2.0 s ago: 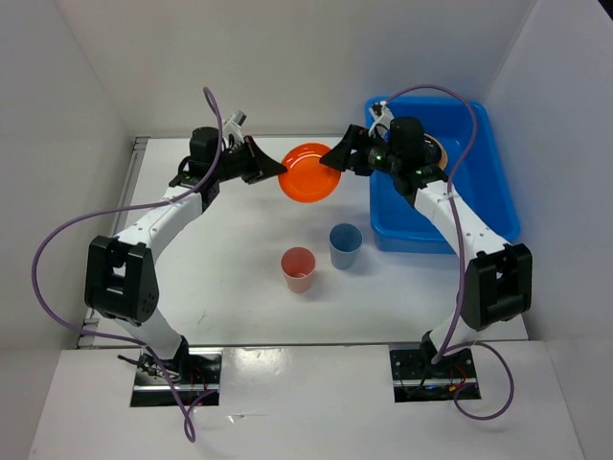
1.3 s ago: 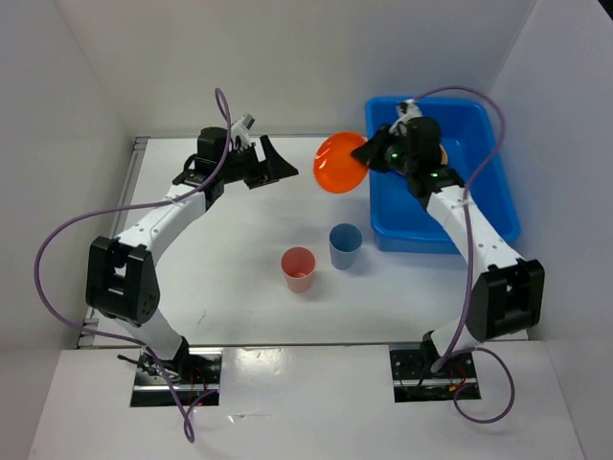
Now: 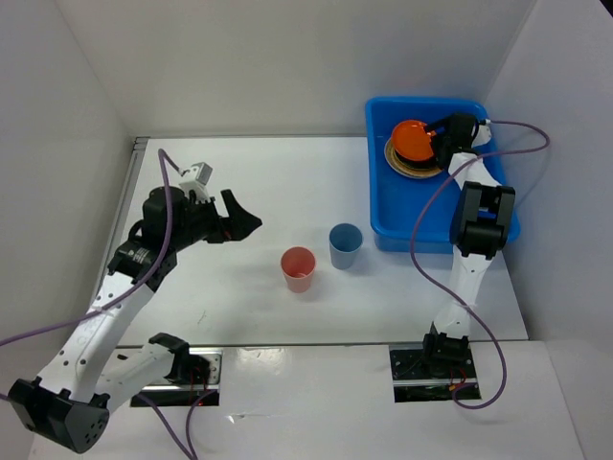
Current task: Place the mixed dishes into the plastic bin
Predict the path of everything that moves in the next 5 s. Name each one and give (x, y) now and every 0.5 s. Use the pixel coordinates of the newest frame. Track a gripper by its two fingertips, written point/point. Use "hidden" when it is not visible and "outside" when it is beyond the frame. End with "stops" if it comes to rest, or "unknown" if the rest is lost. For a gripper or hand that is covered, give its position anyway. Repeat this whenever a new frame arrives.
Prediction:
pink cup: (298, 269) (298, 269) (298, 269) (298, 269) (298, 269) (299, 271) (296, 271) (296, 271) (292, 256) (338, 190) (401, 166)
robot's left gripper: (235, 222)/(261, 221) (270, 230)/(296, 233) (271, 233)/(296, 236) (251, 240)/(281, 241) (224, 230)/(255, 224) (223, 230)/(252, 224) (225, 230)/(254, 224) (226, 229)/(255, 223) (226, 228)/(255, 223) (225, 231)/(254, 225) (232, 232)/(259, 228)
robot's right gripper: (427, 130)/(437, 155) (433, 140)/(446, 166) (394, 150)/(415, 167) (322, 210)/(349, 210) (306, 248)/(326, 244) (298, 265)/(320, 259) (296, 260)/(318, 254) (301, 261)/(316, 257) (310, 251)/(310, 251) (405, 136)/(405, 136) (421, 174)/(421, 174)

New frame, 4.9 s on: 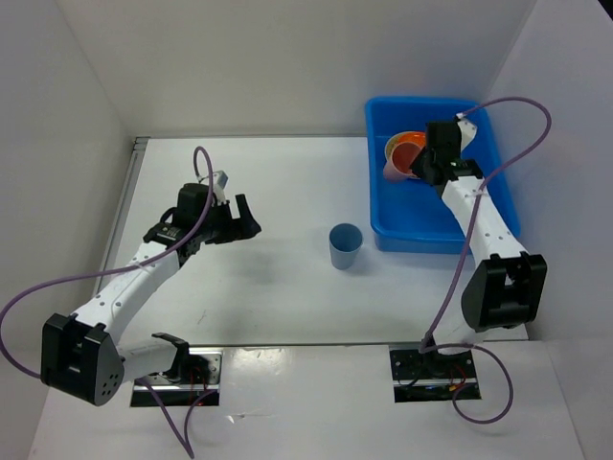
pink cup: (402, 162) (395, 191) (392, 199) stops
blue cup: (345, 245) (345, 245) (345, 245) (345, 245) (345, 245) (345, 245) (345, 245) (343, 248) (341, 231) (363, 169) (402, 133)
robot's left gripper: (232, 232)/(259, 228) (250, 220)/(277, 217) (286, 208)/(313, 211) (296, 214)/(323, 220) (304, 222)/(332, 230) (282, 197)/(312, 202) (275, 206)/(305, 209) (267, 207)/(297, 209) (258, 206)/(289, 208) (233, 204)/(263, 202) (232, 215)/(261, 212)
robot's right gripper: (421, 168)/(421, 168) (413, 196)/(413, 196) (409, 203)/(409, 203) (401, 180)/(429, 195) (383, 168)/(412, 180) (354, 231)/(380, 238) (352, 243)/(377, 250) (356, 248)/(362, 249) (348, 248)/(349, 248) (354, 173)/(356, 174) (417, 143)/(418, 144)

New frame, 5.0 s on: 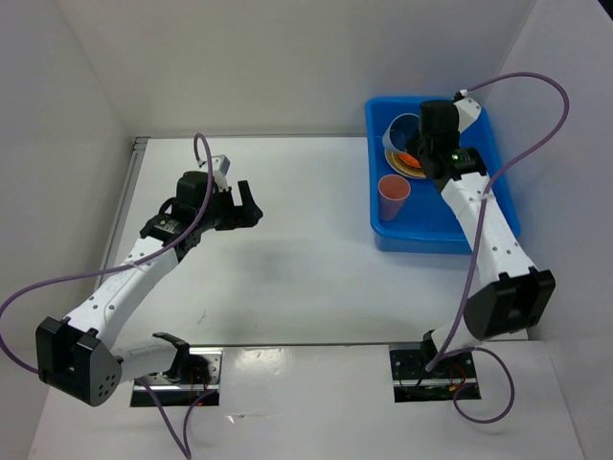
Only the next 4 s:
blue cup: (402, 133) (402, 146) (400, 161) (398, 168) (397, 176) (393, 186) stops
robot's left gripper: (232, 215)/(261, 212) (232, 215)/(261, 213) (233, 217)/(262, 214) (234, 217)/(262, 215) (233, 218)/(262, 216) (233, 218)/(262, 216) (233, 220)/(261, 217) (222, 211)/(251, 210) (214, 222)/(243, 220)
robot's right gripper: (417, 143)/(418, 144) (418, 154)/(420, 155) (417, 169)/(418, 170) (416, 175)/(417, 176) (414, 182)/(415, 183) (396, 182)/(422, 193) (391, 158)/(421, 172) (377, 209)/(403, 218) (389, 219)/(412, 224)

